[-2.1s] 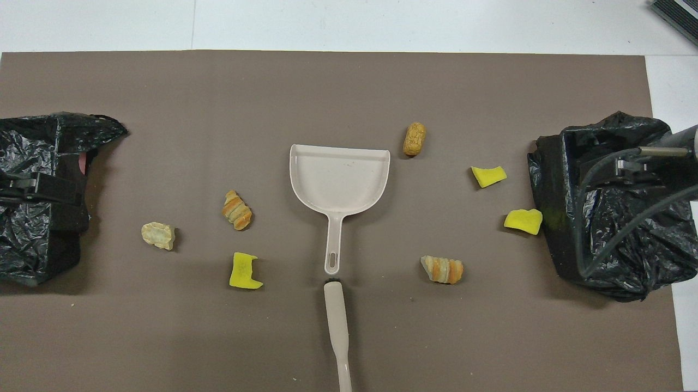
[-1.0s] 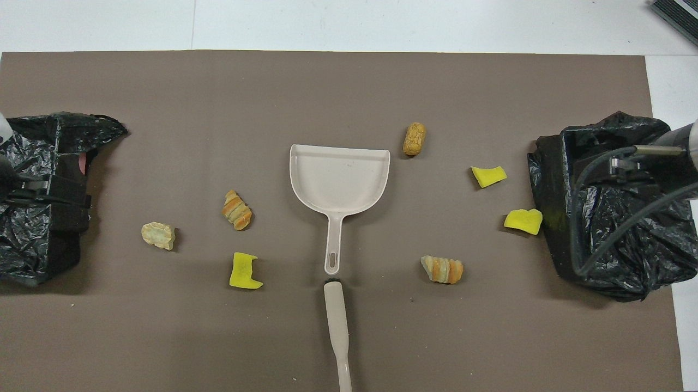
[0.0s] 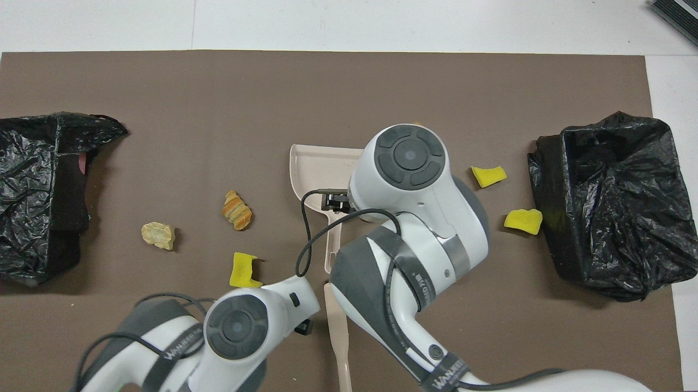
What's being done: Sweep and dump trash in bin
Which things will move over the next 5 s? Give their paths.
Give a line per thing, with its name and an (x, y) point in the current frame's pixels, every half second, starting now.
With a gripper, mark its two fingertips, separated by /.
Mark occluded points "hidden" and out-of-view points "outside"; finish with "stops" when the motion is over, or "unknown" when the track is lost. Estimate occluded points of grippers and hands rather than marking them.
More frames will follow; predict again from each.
beige dustpan: (338, 189) (338, 189) (338, 189) (337, 185) (343, 166) (341, 166) (343, 188) (344, 199) (342, 208) stops
beige hand brush: (338, 335) (338, 335) (338, 335) (338, 335) (345, 342) (308, 312) (238, 271) (192, 256) (124, 246) (147, 256) (194, 261)
pale bread piece: (158, 235) (158, 235) (158, 235) (158, 235) (158, 235) (158, 235) (158, 235) (158, 235) (159, 235) (173, 234) (216, 231)
robot's left gripper: (292, 314)/(251, 302) (346, 357)/(305, 349) (359, 372)/(318, 365) (354, 373)/(329, 369) (346, 370)/(334, 369) (311, 337)/(299, 338) (242, 292)/(229, 296) (168, 272)/(155, 274) (117, 275)/(104, 278) (159, 277)/(147, 280) (241, 285)/(230, 290)
robot's right gripper: (385, 210)/(339, 207) (351, 233)/(309, 233) (347, 240)/(313, 240) (341, 236)/(327, 236) (370, 207)/(357, 212) (384, 204)/(375, 214) (401, 194)/(399, 208) stops

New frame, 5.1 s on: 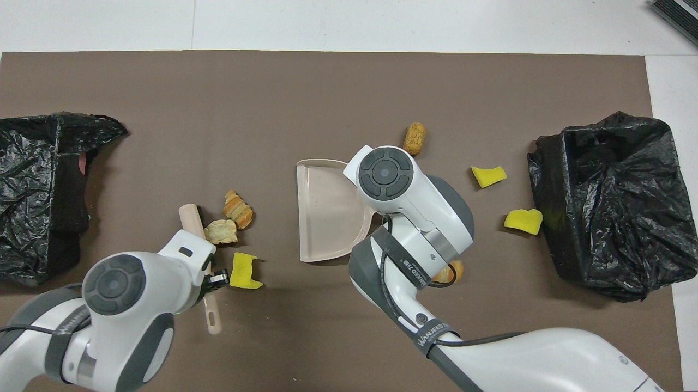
beige dustpan: (340, 209) (340, 209) (340, 209) (340, 210) (342, 213) (347, 218) (347, 218) (348, 217) (377, 199) (432, 164) (454, 164)
beige hand brush: (200, 261) (289, 239) (318, 242) (297, 271) (282, 296) (275, 308) (290, 289) (308, 278) (315, 292) (324, 322) (327, 326)
pale bread piece: (220, 231) (310, 200) (323, 197) (320, 202) (321, 205) (325, 211) (325, 211) (327, 210) (357, 190) (410, 155) (433, 156)
small striped croissant piece: (238, 209) (281, 186) (317, 173) (322, 177) (322, 180) (324, 186) (324, 186) (325, 186) (354, 166) (410, 128) (433, 128)
L-shaped yellow-green sponge piece: (244, 271) hidden hidden hidden hidden (278, 264) (303, 243) (334, 235) (365, 217) (416, 183) (439, 184)
robot's left gripper: (250, 285)/(239, 289) (307, 256)/(298, 262) (338, 259)/(328, 264) (312, 292)/(301, 299) (297, 321)/(289, 331) (299, 314)/(291, 323) (307, 305)/(296, 307) (316, 299)/(305, 300) (299, 312)/(287, 315) (333, 354)/(321, 355) (335, 356)/(322, 358)
robot's right gripper: (396, 195)/(397, 208) (396, 195)/(397, 208) (396, 194)/(398, 208) (397, 194)/(398, 207) (399, 192)/(402, 205) (400, 190)/(404, 203) (402, 190)/(406, 203) (403, 189)/(407, 202) (438, 167)/(441, 181) (511, 147)/(513, 162) (632, 153)/(635, 170)

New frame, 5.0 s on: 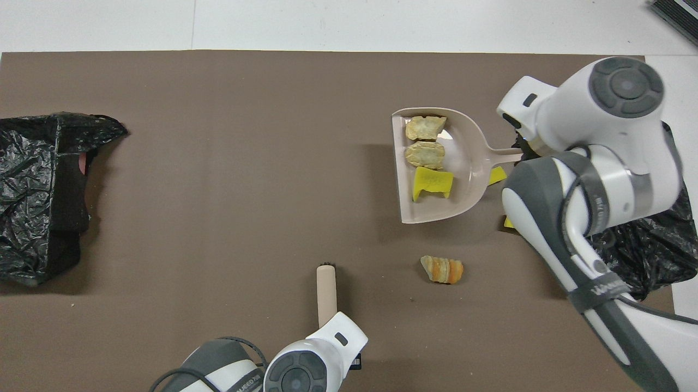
beige dustpan: (446, 163) (637, 189) (666, 201) (679, 209) (693, 213) (687, 206) (641, 184) (575, 165) (500, 149) (384, 128) (335, 139)
pale bread piece: (425, 155) (607, 182) (635, 197) (620, 201) (589, 193) (587, 184) (587, 184) hidden (587, 184) stops
small striped croissant piece: (425, 127) (605, 153) (631, 169) (638, 178) (638, 196) (618, 220) stops
L-shaped yellow-green sponge piece: (432, 183) (619, 212) (652, 224) (640, 233) (609, 247) (602, 255) (602, 255) (602, 255) hidden (602, 255) (602, 255)
robot's left gripper: (335, 356)/(323, 358) (336, 327)/(296, 340) (276, 260)/(235, 270) (187, 207)/(142, 211) (99, 186)/(49, 189) (50, 183)/outside (37, 189)/outside (43, 191)/outside (60, 194)/outside (68, 195)/(6, 197) (71, 199)/(10, 201)
robot's right gripper: (628, 153)/(631, 169) outside outside outside outside outside outside (642, 163)/(636, 182) (502, 167)/(489, 180) (403, 184)/(388, 190) (334, 200)/(319, 202)

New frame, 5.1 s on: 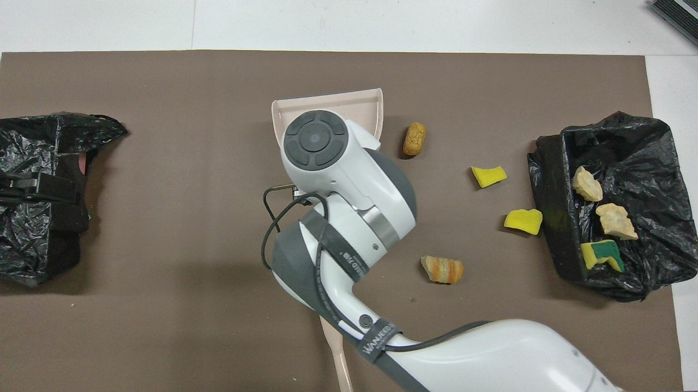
beige dustpan: (330, 140) (308, 160) (312, 163) (315, 164) (315, 164) (315, 164) (315, 164) (315, 164) (311, 157) (302, 147) (242, 125)
beige hand brush: (330, 330) (330, 330) (330, 330) (330, 330) (330, 330) (330, 330) (330, 330) (330, 330) (330, 330) (331, 329) (339, 313)
robot's left gripper: (72, 200)/(11, 202) (74, 202)/(13, 204) (78, 204)/(18, 205) (103, 203)/(45, 200) (167, 193)/(117, 184) (248, 196)/(201, 188) (313, 200)/(270, 199) (338, 210)/(300, 212) (319, 206)/(306, 207) (262, 176)/(248, 173) (198, 174)/(187, 165)
robot's right gripper: (327, 204)/(313, 205) (313, 212)/(299, 212) (325, 212)/(310, 213) (337, 206)/(300, 209) (350, 242)/(304, 247) (361, 312)/(316, 321) (362, 352)/(319, 362) (368, 361)/(327, 371) (367, 370)/(326, 380) (356, 377)/(336, 382) (352, 355)/(340, 357)

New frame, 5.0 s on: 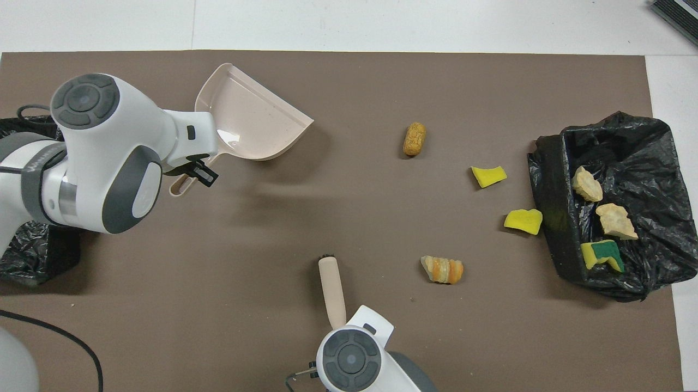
beige dustpan: (242, 124) (235, 154) (240, 164) (300, 228) (316, 239) (323, 240) (325, 240) (321, 231) (317, 224) (310, 212) (312, 208)
beige hand brush: (336, 315) (419, 265) (441, 260) (473, 288) (439, 290) (369, 277) (352, 272) (416, 193) (438, 156) (446, 143) (416, 166)
orange striped bread piece: (442, 269) (442, 269) (442, 269) (442, 269) (413, 269) (338, 245) (321, 240) (315, 230) (311, 224) (304, 213) (307, 209)
small brown bread roll: (413, 138) (413, 138) (413, 138) (413, 138) (413, 138) (413, 138) (413, 138) (413, 138) (413, 138) (413, 138) (386, 155)
robot's left gripper: (200, 174)/(189, 165) (170, 184)/(165, 171) (206, 211)/(207, 197) (245, 242)/(245, 228) (263, 257)/(262, 243) (265, 254)/(263, 240) (265, 253)/(263, 240) (258, 246)/(255, 232) (249, 234)/(244, 221) (253, 233)/(248, 221) (262, 239)/(256, 227)
robot's right gripper: (351, 357)/(339, 359) (428, 314)/(415, 315) (485, 314)/(472, 313) (461, 337)/(449, 334) (400, 334)/(388, 333) (362, 332)/(350, 332) (387, 281)/(375, 281) (451, 209)/(439, 212) (476, 171)/(464, 175) (456, 184)/(446, 188) (413, 214)/(402, 218)

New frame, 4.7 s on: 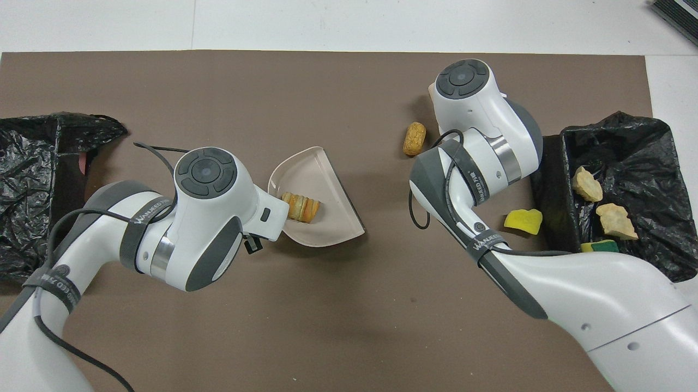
beige dustpan: (306, 206) (315, 209) (319, 205) (321, 204) (321, 214) (324, 224) (326, 228) (326, 227) (324, 226) (321, 224) (318, 223)
beige hand brush: (449, 140) (395, 182) (380, 204) (423, 205) (502, 220) (533, 229) (530, 237) (491, 240) (458, 239) (418, 226) (372, 238)
orange striped bread piece: (301, 207) (310, 211) (312, 210) (312, 210) (312, 217) (315, 225) (318, 229) (316, 228) (315, 227) stops
small brown bread roll: (413, 138) (369, 166) (326, 175) (313, 176) (312, 187) (316, 195) (319, 199) (317, 199) (316, 198) (313, 195) (311, 194)
rounded yellow sponge piece: (523, 221) (523, 221) (523, 221) hidden hidden hidden (517, 223) (477, 224) (440, 224) (398, 212) (351, 226)
robot's left gripper: (257, 235)/(251, 223) (262, 240)/(257, 228) (264, 232)/(259, 220) (262, 230)/(258, 218) (258, 240)/(254, 227) (269, 255)/(264, 242) (270, 256)/(265, 243) (267, 254)/(261, 241) (263, 251)/(257, 239) stops
robot's right gripper: (437, 199)/(427, 203) (394, 228)/(384, 232) (395, 250)/(383, 254) (480, 246)/(467, 247) (519, 266)/(506, 267) (550, 278)/(537, 280) (557, 278)/(544, 280) (480, 282)/(468, 284) (400, 285)/(389, 287) (394, 269)/(382, 270) (385, 282)/(373, 284)

